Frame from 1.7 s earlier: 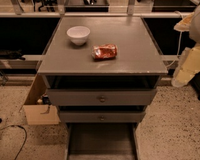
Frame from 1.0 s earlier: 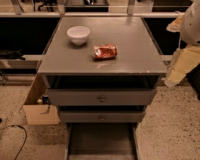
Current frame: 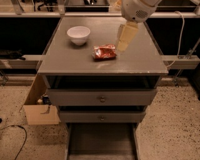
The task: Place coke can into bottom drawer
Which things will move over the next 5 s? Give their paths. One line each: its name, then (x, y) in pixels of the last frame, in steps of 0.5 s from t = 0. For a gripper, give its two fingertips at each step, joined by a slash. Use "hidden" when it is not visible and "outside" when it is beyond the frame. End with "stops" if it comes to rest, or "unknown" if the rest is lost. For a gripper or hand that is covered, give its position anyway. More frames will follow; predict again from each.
red coke can: (105, 52) (105, 52) (105, 52) (105, 52) (105, 52) (105, 52) (105, 52) (104, 53) (101, 55) (101, 55) (104, 53)
robot gripper: (119, 52)/(114, 8) (105, 49)/(99, 11) (104, 49)/(98, 16) (110, 52)/(106, 22) (115, 56)/(112, 27) (112, 61)/(107, 31) (108, 66)/(103, 38) (106, 67)/(101, 44) (104, 63)/(101, 48) (104, 62)/(101, 48) (106, 61)/(103, 47)

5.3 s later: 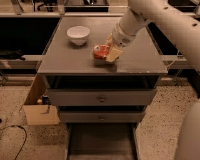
red coke can: (106, 52) (117, 44) (129, 53) (139, 72) (142, 93) (140, 97) (136, 102) (134, 109) (132, 116) (130, 119) (128, 112)
robot gripper: (108, 60)/(106, 46) (120, 54)/(117, 36) (132, 65)/(130, 43) (140, 85)/(140, 61) (143, 106)/(142, 82) (140, 109)/(139, 85) (136, 115)/(135, 91) (134, 121)/(134, 99) (132, 127)/(133, 107) (130, 128)/(131, 111) (127, 121)/(129, 107)

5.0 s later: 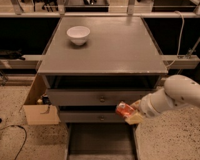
red coke can: (128, 112) (129, 107) (130, 107) (138, 128) (138, 138) (134, 143) (130, 147) (121, 146) (118, 146) (115, 149) (113, 150)
robot gripper: (127, 121)/(129, 107) (126, 115)/(130, 101) (127, 115)/(132, 101) (136, 136)/(140, 121) (136, 146)/(140, 131) (132, 151)/(136, 136) (128, 155)/(132, 140) (118, 153)/(122, 140) (116, 154)/(120, 141) (112, 156)/(116, 143) (111, 158)/(114, 145)

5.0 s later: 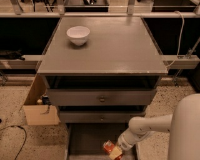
red coke can: (113, 150) (112, 149) (112, 148) (112, 147) (112, 146) (111, 144) (110, 143) (111, 143) (111, 144) stops
robot gripper: (111, 158)/(114, 145) (109, 156)/(113, 144) (110, 154)/(114, 143) (109, 153)/(114, 142) (109, 152)/(113, 141) (108, 150)/(113, 140) (107, 148)/(112, 138) (108, 148)/(113, 138) (108, 148)/(113, 139) (108, 149)/(113, 140) (108, 150)/(113, 141)

